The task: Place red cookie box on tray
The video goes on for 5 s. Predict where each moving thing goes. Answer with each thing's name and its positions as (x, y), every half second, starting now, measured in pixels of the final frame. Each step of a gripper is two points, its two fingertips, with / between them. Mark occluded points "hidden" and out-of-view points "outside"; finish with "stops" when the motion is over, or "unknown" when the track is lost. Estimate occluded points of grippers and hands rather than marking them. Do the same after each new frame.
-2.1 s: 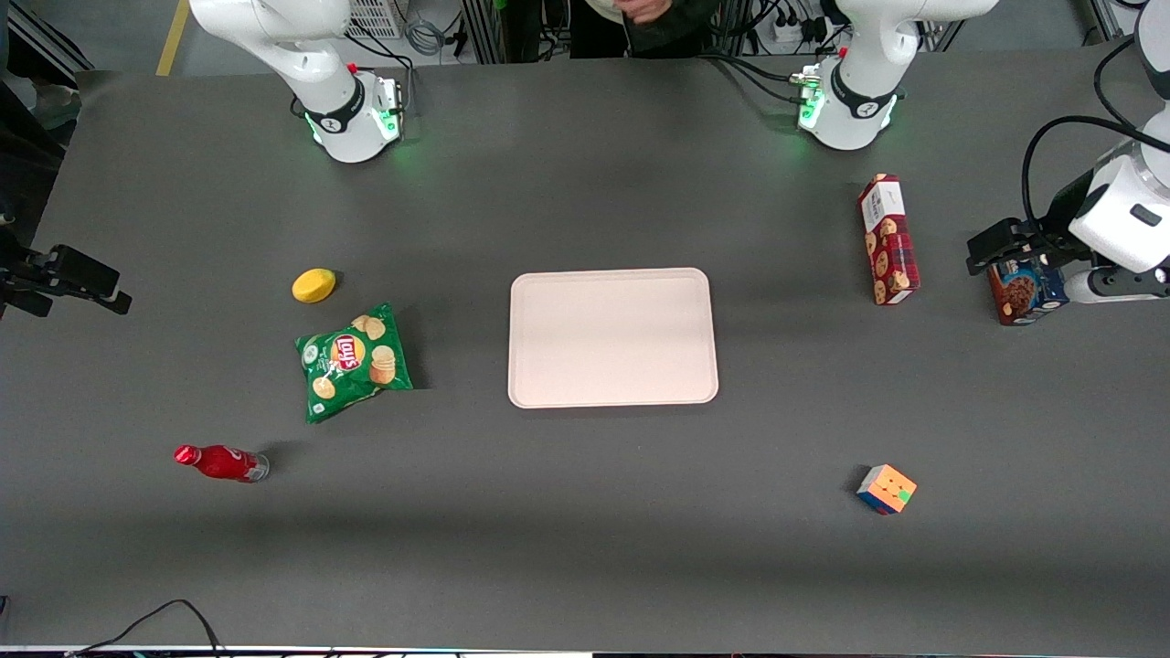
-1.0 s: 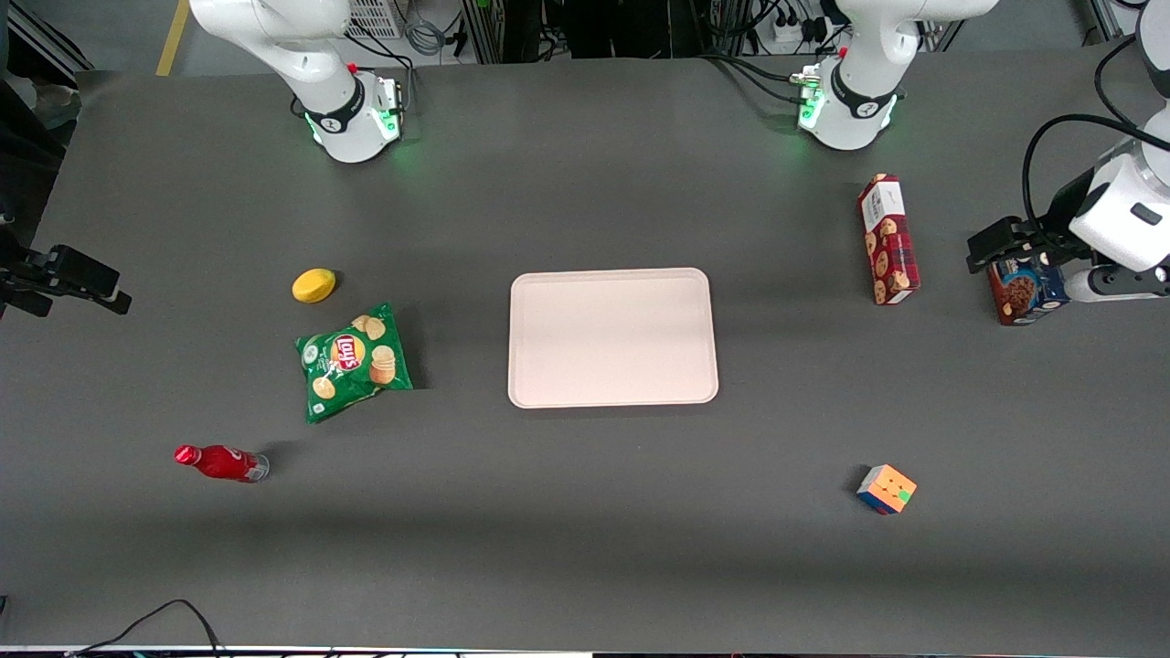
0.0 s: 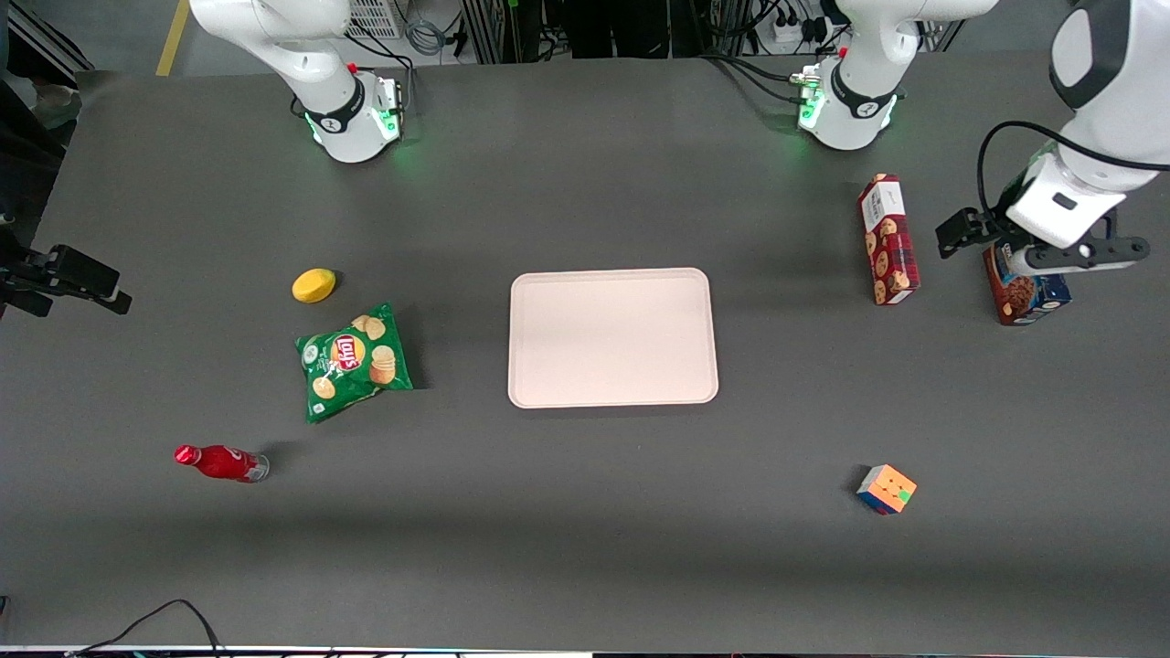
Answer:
red cookie box: (888, 239) (888, 239) (888, 239) (888, 239) (888, 239) (888, 239) (888, 239) (915, 237) (944, 233) (973, 230) (955, 227)
gripper: (945, 252)/(1009, 245) (910, 239)/(966, 234) (889, 231)/(941, 228) (884, 254)/(934, 255) (873, 243)/(921, 244) (873, 235)/(919, 236) (869, 240)/(915, 241) (877, 242)/(900, 243) (889, 250)/(903, 250) (958, 236)/(975, 236) (989, 223)/(1007, 222)

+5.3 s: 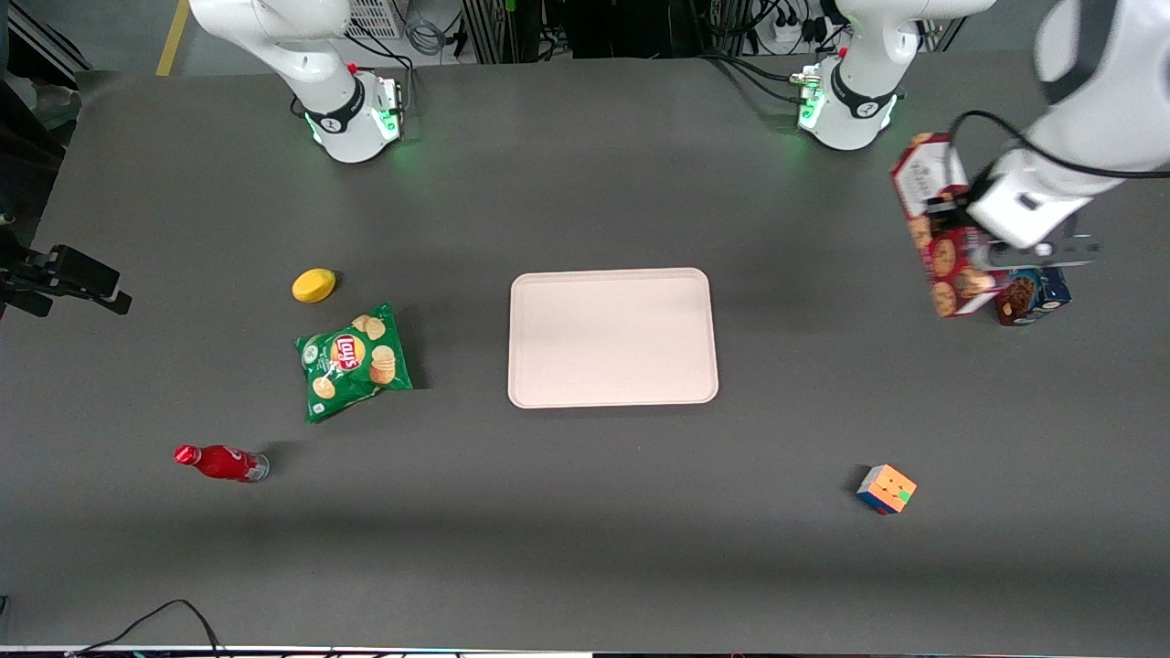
red cookie box: (945, 225) (800, 246) (711, 289) (691, 310) (689, 316) stops
gripper: (933, 230)/(950, 229) (780, 244)/(798, 245) (688, 292)/(704, 292) (667, 319)/(681, 319) (670, 326)/(684, 325) (675, 327)/(688, 326) (666, 329)/(703, 326) (660, 332)/(707, 328) (668, 306)/(728, 302) (781, 280)/(856, 273) (920, 276)/(997, 265)

